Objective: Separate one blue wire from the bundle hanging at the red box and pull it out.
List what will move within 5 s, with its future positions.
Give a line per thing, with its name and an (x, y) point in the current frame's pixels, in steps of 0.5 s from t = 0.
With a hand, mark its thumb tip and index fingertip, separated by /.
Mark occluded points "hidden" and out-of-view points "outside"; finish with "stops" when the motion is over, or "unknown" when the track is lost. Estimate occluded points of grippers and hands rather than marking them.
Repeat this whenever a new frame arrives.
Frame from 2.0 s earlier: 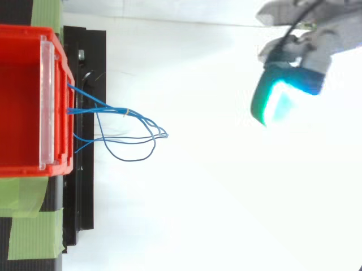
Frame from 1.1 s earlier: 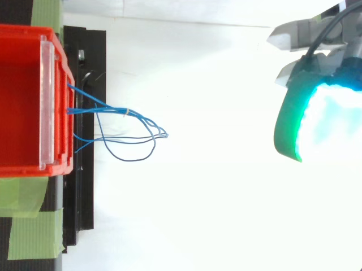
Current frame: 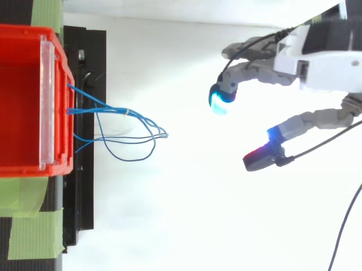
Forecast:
blue wire bundle: (119, 122) (119, 122) (119, 122) (117, 127) (118, 126) (118, 127) (117, 128) (117, 128) (117, 128) (118, 128) (120, 133)
robot hand: (244, 153)/(219, 111) (221, 141)/(199, 99) (171, 141)/(149, 97) (149, 143)/(123, 99) (139, 157)/(110, 112) (131, 158)/(106, 112) (127, 153)/(108, 108) (126, 151)/(111, 108) (124, 147)/(112, 106) (120, 155)/(105, 118) (122, 168)/(103, 136)

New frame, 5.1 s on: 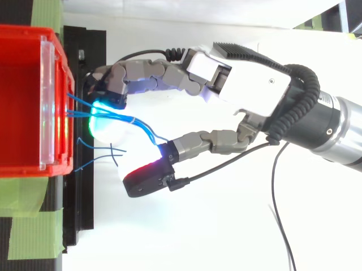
blue wire bundle: (121, 134) (119, 125) (119, 128) (123, 129) (118, 129) (117, 141) (124, 146) (134, 142) (150, 144) (151, 147) (165, 149)
robot hand: (123, 171)/(103, 139) (123, 152)/(106, 124) (127, 149)/(108, 118) (124, 138)/(106, 120) (123, 137)/(105, 123) (127, 156)/(110, 147) (136, 163)/(118, 155) (149, 157)/(129, 150) (157, 152)/(137, 152) (163, 147)/(139, 154) (167, 141)/(141, 153)

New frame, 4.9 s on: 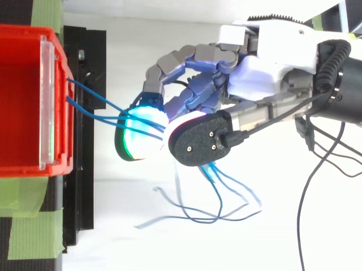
blue wire bundle: (163, 151) (168, 143) (147, 144) (158, 141) (158, 137) (149, 142) (153, 136) (161, 127) (163, 124) (166, 120) (166, 113)
robot hand: (167, 141)/(141, 153) (167, 140)/(142, 154) (167, 142)/(143, 155) (166, 140)/(143, 155) (166, 139)/(143, 155) (166, 140)/(143, 155) (166, 140)/(143, 155) (168, 138)/(144, 153) (170, 135)/(148, 149) (172, 133)/(151, 145) (166, 121)/(146, 128)

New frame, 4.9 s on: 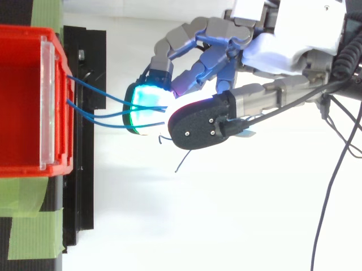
blue wire bundle: (166, 114) (168, 109) (173, 106) (177, 102) (178, 99) (176, 101) (175, 101) (176, 101) (177, 103) stops
robot hand: (167, 123)/(147, 130) (167, 116)/(149, 120) (177, 112)/(156, 112) (178, 106)/(156, 101) (176, 105)/(153, 97) (184, 121)/(158, 101) (187, 120)/(159, 102) (185, 115)/(163, 104) (184, 113)/(167, 106) (184, 113)/(169, 109) (184, 113)/(171, 111)

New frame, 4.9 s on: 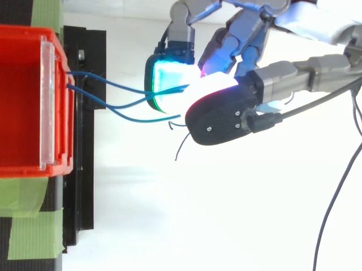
robot hand: (184, 112)/(171, 110) (183, 113)/(172, 112) (182, 112)/(171, 112) (183, 112)/(171, 112) (184, 111)/(171, 112) (184, 117)/(174, 113) (183, 123)/(178, 114) (191, 142)/(179, 115) (188, 123)/(179, 116) (185, 121)/(180, 115) (184, 126)/(181, 116)

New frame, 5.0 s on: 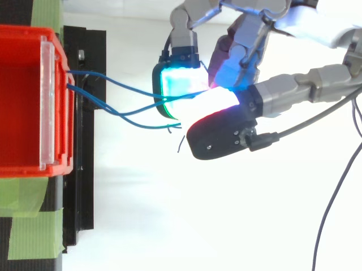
blue wire bundle: (177, 106) (176, 108) (178, 109) (175, 108) (173, 108) (171, 109) (172, 112) (174, 113) (171, 112) stops
robot hand: (184, 126)/(181, 116) (189, 128)/(179, 117) (187, 111)/(179, 117) (186, 115)/(179, 117) (184, 119)/(179, 117) (186, 128)/(177, 117) (188, 128)/(176, 117) (185, 121)/(176, 117) (185, 128)/(172, 116) (188, 136)/(168, 116) (187, 133)/(169, 116)

